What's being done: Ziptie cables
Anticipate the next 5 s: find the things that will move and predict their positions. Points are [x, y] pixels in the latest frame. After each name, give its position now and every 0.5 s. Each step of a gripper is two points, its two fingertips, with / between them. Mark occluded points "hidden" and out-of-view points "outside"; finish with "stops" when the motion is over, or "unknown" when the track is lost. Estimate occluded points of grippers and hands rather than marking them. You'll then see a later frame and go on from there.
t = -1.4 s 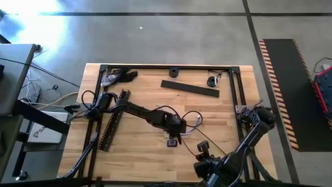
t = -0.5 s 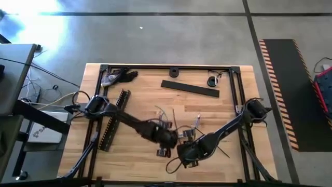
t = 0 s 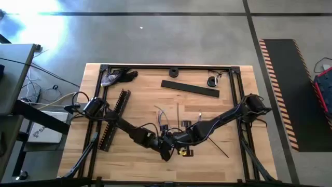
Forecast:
right gripper: [176, 149]/[177, 142] [177, 149]/[177, 141] [177, 150]/[177, 141] [179, 150]/[178, 139] [181, 151]/[180, 137] [184, 142]/[182, 128] [182, 115]/[182, 100] [179, 115]/[179, 95] [177, 114]/[178, 97] [176, 113]/[178, 100] [177, 116]/[178, 111]

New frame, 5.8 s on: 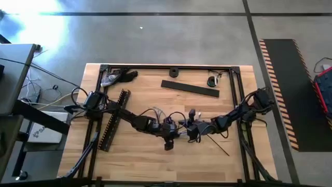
left gripper: [180, 136]/[180, 135] [177, 132]/[177, 131] [179, 132]/[179, 131] [180, 132]/[180, 131] [180, 132]/[180, 131] [179, 133]/[179, 131] [179, 133]/[179, 131] [180, 132]/[180, 130] [180, 131]/[180, 130] [179, 130]/[179, 128] [178, 129]/[178, 127]

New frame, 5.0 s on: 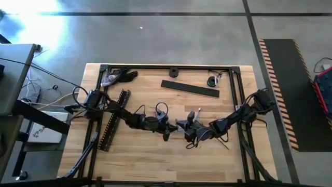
multicolored cable bundle: [177, 122] [177, 122] [177, 122] [177, 122] [177, 122] [176, 121] [176, 119] [175, 116] stops
black zip tie: [177, 125] [176, 125] [177, 125] [176, 125] [176, 125] [177, 124] [178, 122] [180, 120] stops
black zip tie: [213, 134] [213, 134] [213, 134] [213, 134] [213, 134] [213, 132] [213, 129] [213, 122] [213, 117] stops
left gripper: [178, 129]/[178, 127] [178, 129]/[178, 128] [178, 129]/[178, 128] [178, 129]/[178, 128] [178, 129]/[178, 128] [178, 129]/[178, 127] [179, 127]/[179, 125] [182, 123]/[181, 122] stops
right gripper: [175, 123]/[176, 121] [177, 123]/[178, 121] [179, 130]/[179, 124] [177, 129]/[176, 123] [176, 126]/[175, 122] [176, 125]/[176, 124] [178, 127]/[179, 125] [182, 127]/[182, 122] [183, 125]/[183, 120] [182, 124]/[183, 119] [182, 122]/[183, 119]

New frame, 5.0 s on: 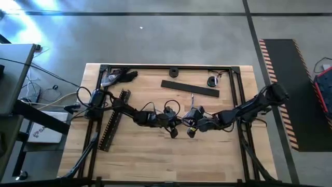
black zip tie: [181, 120] [182, 121] [183, 120] [184, 119] [185, 117] [186, 117] [187, 116] [187, 121] [187, 121] [188, 121] [190, 119]
left gripper: [183, 123]/[183, 121] [185, 129]/[184, 122] [185, 126]/[185, 120] [185, 124]/[185, 119] [185, 122]/[186, 117] [185, 119]/[186, 116] [185, 116]/[186, 115] [185, 121]/[185, 119] [185, 122]/[185, 120] [185, 121]/[185, 119] [184, 117]/[185, 116]
right gripper: [182, 122]/[183, 119] [183, 121]/[184, 119] [184, 121]/[184, 119] [185, 120]/[185, 119] [186, 120]/[186, 118] [193, 129]/[193, 127] [199, 137]/[200, 136] [191, 128]/[195, 123] [186, 123]/[187, 119] [189, 127]/[190, 125] [197, 139]/[199, 138]

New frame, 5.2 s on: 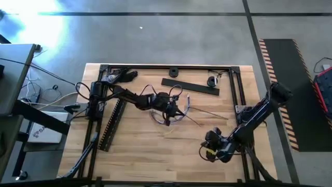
multicolored cable bundle: [170, 113] [171, 117] [172, 118] [172, 119] [172, 121] stops
black zip tie: [190, 119] [189, 126] [189, 127] [189, 128] [189, 129] stops
black zip tie: [208, 113] [208, 118] [208, 119] [208, 120] stops
left gripper: [184, 116]/[185, 114] [184, 125]/[185, 123] [185, 126]/[185, 124] [184, 127]/[185, 124] [183, 128]/[185, 123] [182, 129]/[185, 123] stops
right gripper: [201, 144]/[202, 143] [187, 129]/[190, 124] [186, 128]/[188, 124] [185, 129]/[186, 125] [184, 129]/[185, 127] [183, 130]/[184, 128] [191, 135]/[192, 134] [190, 138]/[191, 135] [187, 136]/[189, 133] [184, 132]/[186, 128] [182, 130]/[183, 126]

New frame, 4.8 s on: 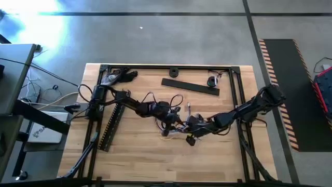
black zip tie: [188, 131] [189, 131] [189, 131] [193, 138] [196, 138] [198, 137] [198, 138] [198, 139] [197, 139] [194, 139] [196, 137]
black zip tie: [209, 122] [209, 122] [209, 122] [209, 122] [208, 121] [206, 118] [206, 118] [206, 118] [206, 118] [205, 113] [205, 112]
right gripper: [182, 130]/[183, 125] [182, 130]/[183, 127] [183, 130]/[184, 128] [195, 141]/[196, 139] [201, 146]/[201, 139] [204, 149]/[203, 134] [189, 143]/[189, 133] [182, 136]/[184, 129] [184, 133]/[186, 130] [193, 141]/[194, 139] [200, 139]/[201, 133]

